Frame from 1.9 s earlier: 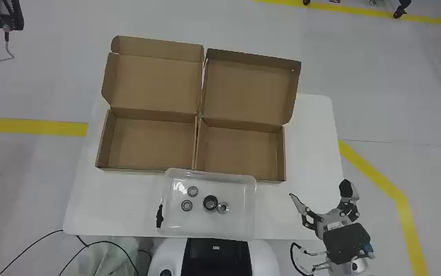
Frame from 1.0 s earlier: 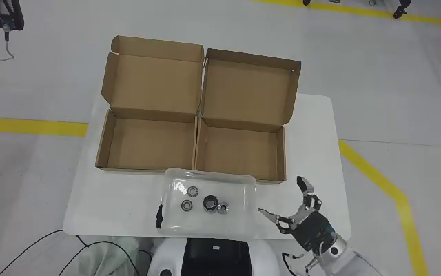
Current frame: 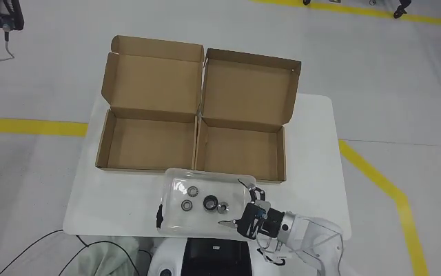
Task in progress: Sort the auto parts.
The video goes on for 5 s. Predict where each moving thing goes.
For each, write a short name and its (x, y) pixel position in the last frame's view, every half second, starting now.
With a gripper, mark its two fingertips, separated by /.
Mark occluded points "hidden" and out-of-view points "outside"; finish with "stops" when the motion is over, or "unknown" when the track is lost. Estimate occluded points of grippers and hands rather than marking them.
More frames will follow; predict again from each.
large dark metal sleeve: (210, 203) (210, 203) (210, 203) (210, 203) (209, 203) (206, 203) (194, 191) (183, 178) (193, 165) (237, 149) (252, 140)
robot's right gripper: (219, 226)/(239, 178) (217, 230)/(233, 181) (210, 224)/(218, 184) (207, 220)/(212, 185) (206, 219)/(210, 191) (201, 213)/(202, 198) (181, 209)/(184, 191) (167, 195)/(171, 173) (192, 176)/(199, 152) (256, 158)/(262, 135) (257, 151)/(263, 131)

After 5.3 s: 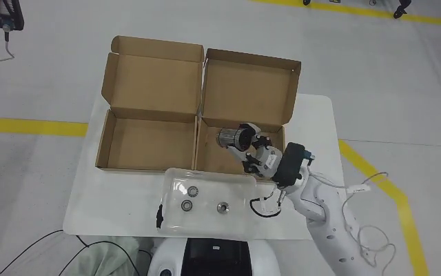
large dark metal sleeve: (234, 139) (227, 138) (227, 140) (226, 143) stops
robot's right gripper: (227, 147)/(236, 131) (217, 144)/(227, 132) (219, 142)/(228, 133) (218, 146)/(226, 138) (215, 146)/(226, 135) (210, 146)/(223, 131) (199, 169)/(215, 139) (204, 210)/(213, 176) (216, 217)/(227, 183) (218, 221)/(225, 193) (220, 223)/(225, 196)

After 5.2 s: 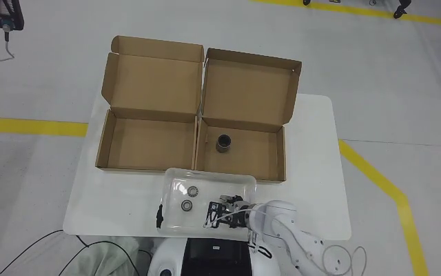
silver metal cylinder: (223, 208) (206, 194) (190, 180) (182, 166) (208, 157) (233, 147) (230, 139) (223, 134) hidden hidden hidden
robot's right gripper: (220, 220)/(224, 199) (216, 212)/(217, 204) (195, 196)/(198, 188) (170, 174)/(173, 163) (200, 151)/(203, 141) (235, 152)/(236, 141) (222, 150)/(225, 141) (214, 138)/(219, 131) (234, 136)/(240, 132) (234, 143)/(239, 139) (234, 146)/(239, 143)

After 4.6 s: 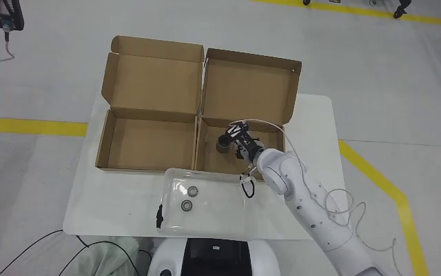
robot's right gripper: (234, 144)/(239, 140) (234, 147)/(239, 143) (231, 150)/(241, 142) (231, 147)/(246, 137) (206, 166)/(220, 146) (199, 187)/(208, 164) (186, 210)/(192, 187) (192, 203)/(198, 185) (193, 202)/(198, 184) (189, 203)/(193, 184) (188, 194)/(189, 190)

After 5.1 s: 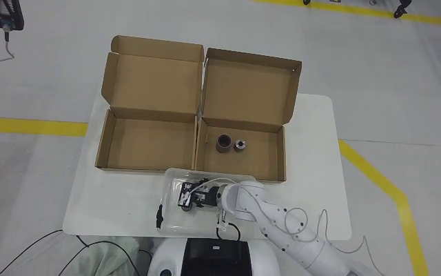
small roller bearing: hidden (183, 192) (182, 177) (183, 155) (217, 139) (219, 144) (177, 140) (175, 138) hidden hidden hidden
robot's right gripper: (187, 194)/(188, 189) (180, 198)/(181, 193) (175, 189)/(176, 183) (183, 161)/(184, 154) (219, 146)/(218, 140) (221, 150)/(220, 144) (176, 143)/(177, 138) (170, 142)/(173, 139) (169, 146)/(171, 142) (167, 150)/(174, 139) (154, 156)/(163, 139)

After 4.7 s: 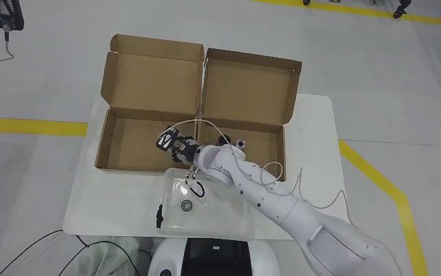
small roller bearing: (187, 205) (187, 205) (187, 205) (187, 205) (187, 205) hidden hidden hidden (185, 193) (177, 184) (180, 152)
robot's right gripper: (164, 152)/(174, 138) (151, 163)/(160, 145) (164, 189)/(170, 168) (184, 209)/(187, 188) (186, 215)/(186, 195) (185, 217)/(185, 197) (184, 216)/(184, 198) (179, 209)/(179, 203) (181, 201)/(182, 195) (174, 192)/(175, 184) (175, 156)/(177, 148)

